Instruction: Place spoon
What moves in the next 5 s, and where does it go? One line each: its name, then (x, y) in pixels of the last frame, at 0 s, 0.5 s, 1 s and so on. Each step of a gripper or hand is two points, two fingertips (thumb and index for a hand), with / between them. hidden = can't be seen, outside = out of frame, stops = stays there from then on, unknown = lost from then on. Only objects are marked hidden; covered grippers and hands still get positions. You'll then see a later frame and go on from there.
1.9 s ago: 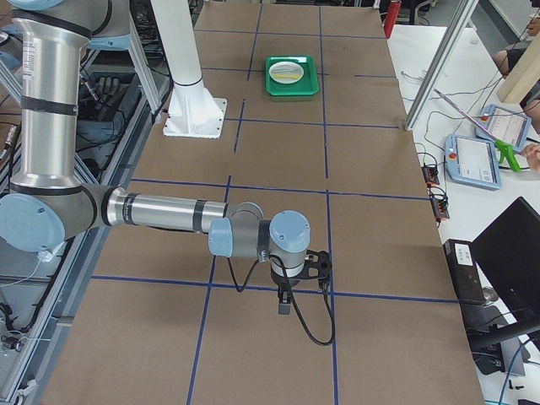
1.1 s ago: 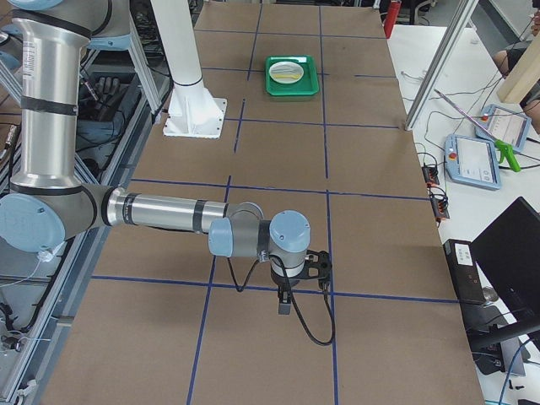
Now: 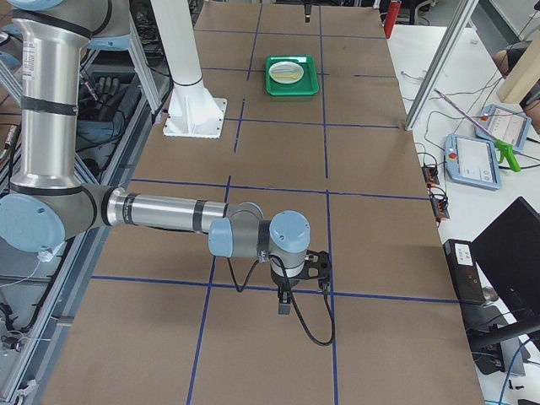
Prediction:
right gripper: (307, 23)/(307, 21) (302, 42)/(302, 40) (296, 61)/(296, 59) (292, 74)/(292, 71) (290, 77)/(290, 74) (289, 78)/(289, 75) (288, 79)/(288, 77) (288, 79)/(288, 77) (288, 77)/(288, 75) (289, 72)/(289, 70) (291, 72)/(291, 71)

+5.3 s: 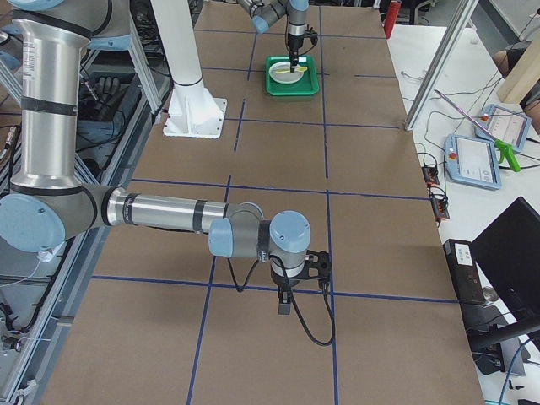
yellow plastic spoon: (292, 71) (290, 81) (289, 84) stops
right gripper: (292, 73)/(292, 71) (290, 82)/(290, 80) (291, 85)/(291, 82) (291, 86)/(291, 83) (291, 87)/(291, 84) (301, 59)/(301, 56) (312, 32)/(312, 29) (321, 8)/(321, 6) outside outside outside
human hand: outside outside outside outside outside outside outside (533, 193)/(532, 188) (518, 165)/(510, 167) (510, 150)/(498, 156) (511, 150)/(500, 158)

